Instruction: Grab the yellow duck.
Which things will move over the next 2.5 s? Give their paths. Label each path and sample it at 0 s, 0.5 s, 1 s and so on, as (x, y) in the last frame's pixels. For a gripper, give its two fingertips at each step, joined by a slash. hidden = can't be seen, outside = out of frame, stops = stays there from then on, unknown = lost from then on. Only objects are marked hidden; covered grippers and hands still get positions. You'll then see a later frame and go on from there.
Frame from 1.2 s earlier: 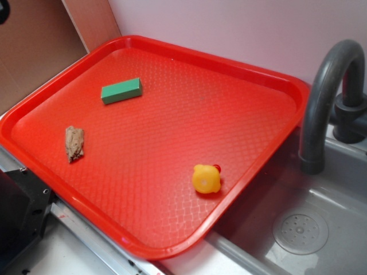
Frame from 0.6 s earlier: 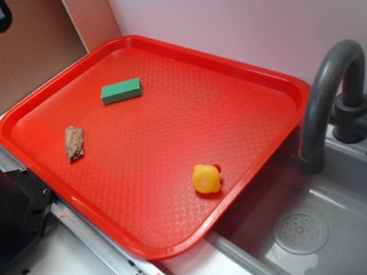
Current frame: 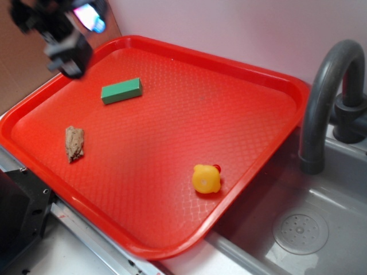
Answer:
yellow rubber duck: (206, 179) (207, 179) (207, 178) (208, 178) (212, 176) (215, 175)
robot's right gripper: (101, 27)/(89, 61) (169, 90)/(137, 121) (205, 130)/(168, 161) (233, 157)/(197, 186) (250, 174)/(213, 203) (240, 184)/(215, 207)

